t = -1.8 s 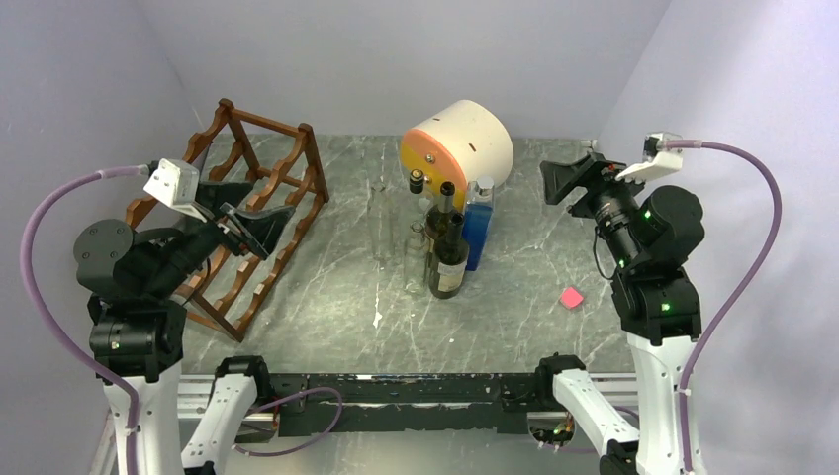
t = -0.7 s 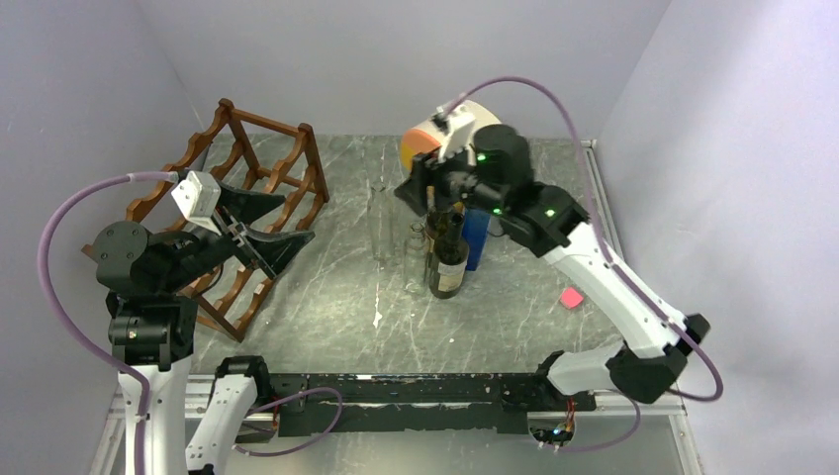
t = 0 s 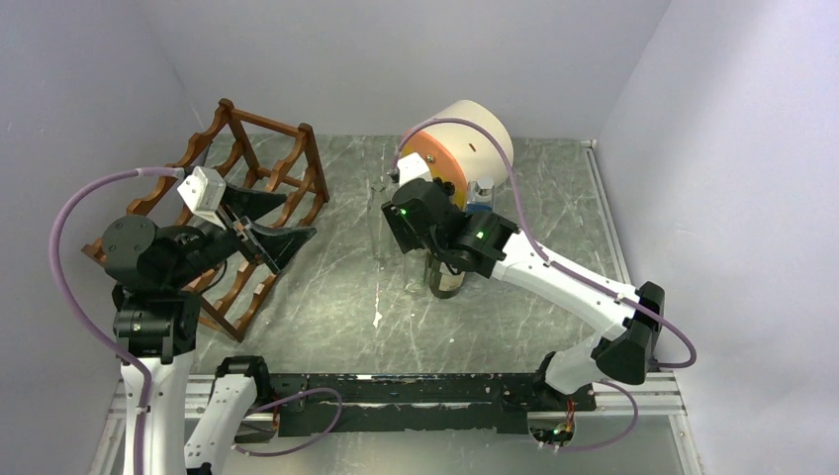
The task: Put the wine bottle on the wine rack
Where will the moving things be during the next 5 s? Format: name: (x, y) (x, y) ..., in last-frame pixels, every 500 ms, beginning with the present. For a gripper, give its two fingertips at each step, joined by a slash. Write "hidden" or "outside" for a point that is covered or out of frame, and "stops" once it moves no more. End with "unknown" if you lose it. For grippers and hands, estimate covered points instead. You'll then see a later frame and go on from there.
clear glass bottle: (416, 261) (416, 261) (405, 264) (377, 247) (356, 233) (345, 224) (347, 200) (344, 178) stops
robot's left gripper: (286, 196)/(313, 225) (288, 194)/(314, 220) (291, 198)/(316, 219) (307, 197)/(327, 222) (357, 207)/(368, 241) (374, 224)/(379, 249) (372, 189)/(379, 218) (355, 158)/(362, 184) (359, 163)/(364, 187) (358, 162)/(363, 185) (355, 158)/(360, 194)
robot's right gripper: (403, 228)/(431, 213) (402, 231)/(420, 223) (395, 231)/(406, 225) (376, 213)/(387, 207) (370, 195)/(381, 189) (377, 191)/(387, 185) (386, 200)/(416, 184) (385, 197)/(415, 186) (378, 202)/(398, 194) (383, 213)/(397, 206) (381, 218)/(392, 212)

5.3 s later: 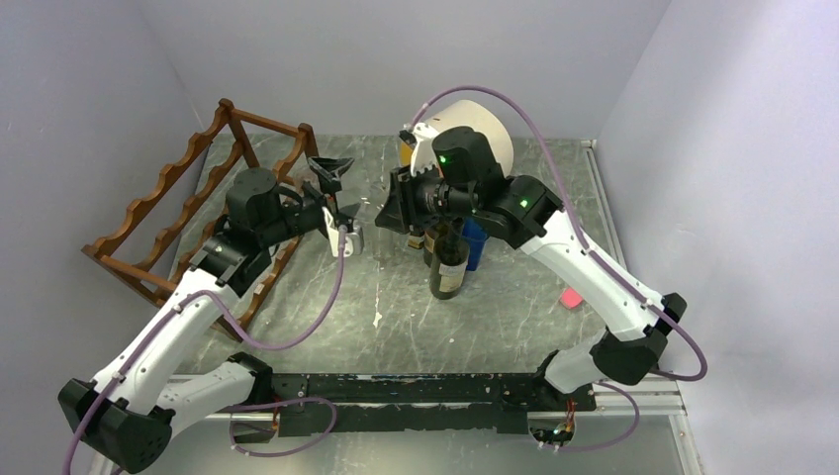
clear glass bottle: (337, 182) (329, 198) (326, 206) (326, 208) (326, 209) (326, 209) (327, 210) (330, 217) (329, 233) (303, 266) (272, 281)
robot's left gripper: (354, 162)/(359, 203) (349, 189)/(350, 225) (352, 203)/(352, 232) (354, 204)/(353, 233) (351, 207)/(349, 234) (348, 208)/(345, 236) (346, 207)/(344, 235) (343, 199)/(343, 246) (291, 158)/(326, 208) (248, 144)/(295, 169) (253, 160)/(297, 176)
robot's right gripper: (379, 219)/(390, 214) (374, 226)/(384, 221) (379, 234)/(387, 231) (379, 234)/(389, 233) (378, 234)/(390, 232) (377, 233)/(388, 231) (378, 232)/(385, 231) (385, 236)/(392, 237) (379, 246)/(387, 246) (345, 278)/(353, 277) (319, 291)/(327, 289)

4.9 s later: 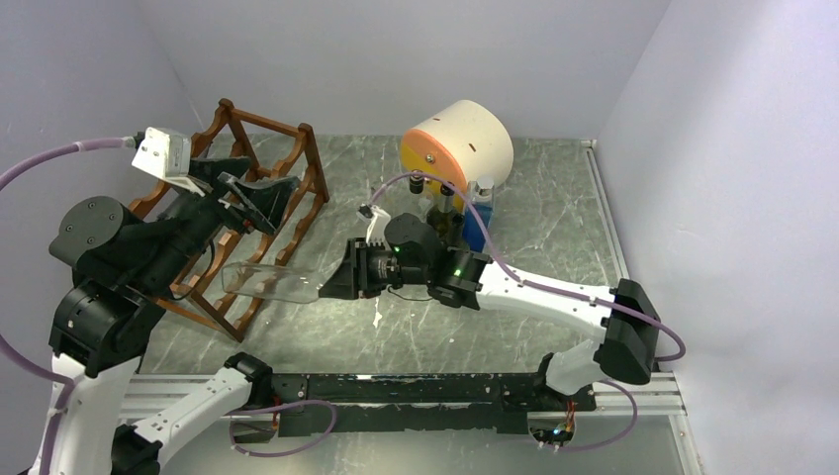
clear glass bottle: (275, 282) (248, 283) (217, 280) (195, 271) (185, 267) stops
robot's left gripper: (252, 158)/(296, 175) (251, 159)/(295, 173) (246, 184)/(288, 199) (240, 194)/(283, 210) (240, 197)/(283, 213) (243, 197)/(286, 212) (243, 197)/(285, 211) (240, 197)/(283, 209) (234, 194)/(279, 207) (232, 193)/(278, 208) (283, 200)/(321, 217)
robot's right gripper: (322, 291)/(329, 289) (292, 295)/(300, 294) (259, 291)/(265, 291) (239, 281)/(245, 280) (223, 282)/(231, 281) (215, 282)/(228, 280) (213, 285)/(232, 283) (214, 285)/(240, 276) (233, 277)/(261, 265) (300, 212)/(330, 200) (376, 174)/(408, 168)

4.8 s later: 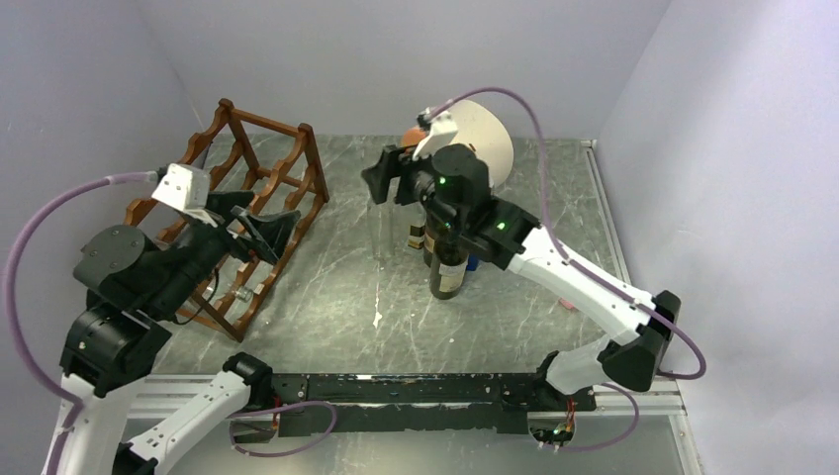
clear glass bottle: (381, 224) (381, 224) (381, 224) (383, 233) (385, 246) (369, 264) (351, 263) (340, 261) (337, 246) (333, 233) (329, 235)
robot's left gripper: (256, 192)/(298, 209) (300, 215)/(335, 224) (301, 222)/(335, 230) (303, 223)/(337, 233) (324, 233)/(354, 249) (348, 250)/(369, 276) (356, 248)/(371, 283) (355, 253)/(364, 277) (347, 224)/(357, 250) (343, 211)/(349, 237) (340, 216)/(345, 241)
robot's right gripper: (364, 172)/(396, 165) (378, 194)/(403, 188) (367, 197)/(391, 189) (370, 195)/(381, 191) (374, 214)/(385, 207) (383, 237)/(393, 230) (367, 225)/(376, 219) (367, 230)/(376, 224) (377, 242)/(397, 228) (376, 221)/(396, 215) (371, 245)/(380, 242)

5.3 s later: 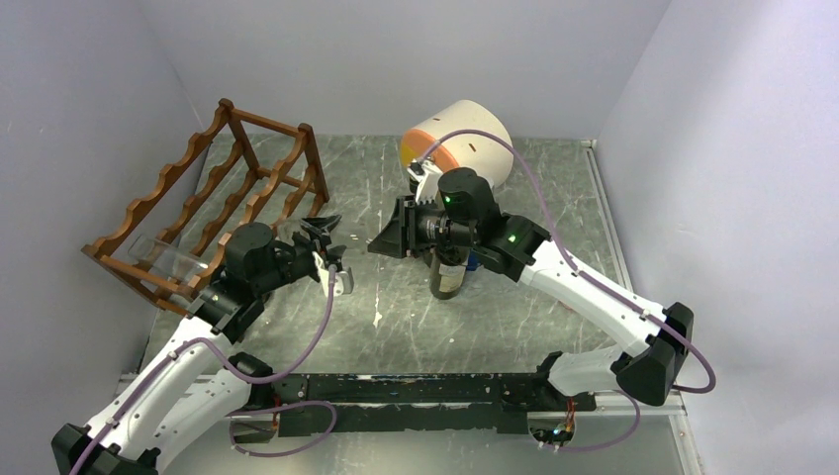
clear glass bottle: (326, 237) (324, 237) (325, 236) (322, 240) (311, 254) (297, 255) (283, 250) (265, 247) (243, 244) (228, 238) (219, 235)
robot's left gripper: (340, 219)/(345, 243) (338, 213)/(347, 253) (330, 216)/(340, 261) (270, 186)/(313, 221) (226, 178)/(272, 185) (237, 192)/(281, 196) (241, 195)/(286, 200) (247, 195)/(291, 201) (250, 193)/(294, 201) (246, 191)/(290, 200) (243, 196)/(287, 205)
robot's right gripper: (371, 247)/(379, 245) (370, 251)/(378, 251) (374, 244)/(382, 246) (373, 248)/(381, 249) (352, 264)/(361, 264) (336, 264)/(345, 263) (326, 258)/(334, 258) (305, 260)/(312, 260) (278, 254)/(285, 255) (259, 248)/(266, 249) (248, 247)/(256, 246)

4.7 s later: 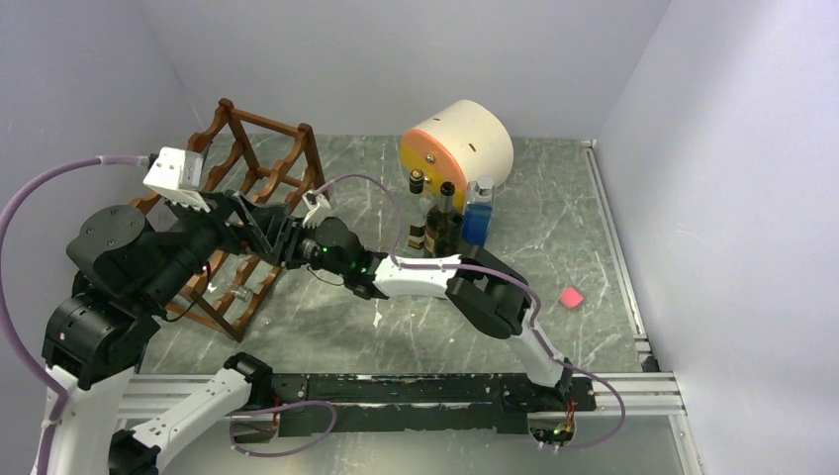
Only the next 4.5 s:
robot's left gripper: (245, 194)/(288, 203) (243, 198)/(286, 207) (243, 199)/(286, 208) (244, 199)/(287, 209) (241, 200)/(285, 209) (231, 196)/(277, 206) (204, 183)/(254, 196) (255, 199)/(297, 214) (311, 215)/(344, 229) (334, 224)/(362, 242)
robot's right gripper: (251, 248)/(259, 248) (244, 246)/(252, 245) (238, 245)/(247, 244) (238, 246)/(257, 244) (237, 245)/(263, 241) (245, 239)/(275, 228) (272, 208)/(303, 196) (399, 190)/(438, 181) (455, 203)/(494, 198) (448, 223)/(473, 217)

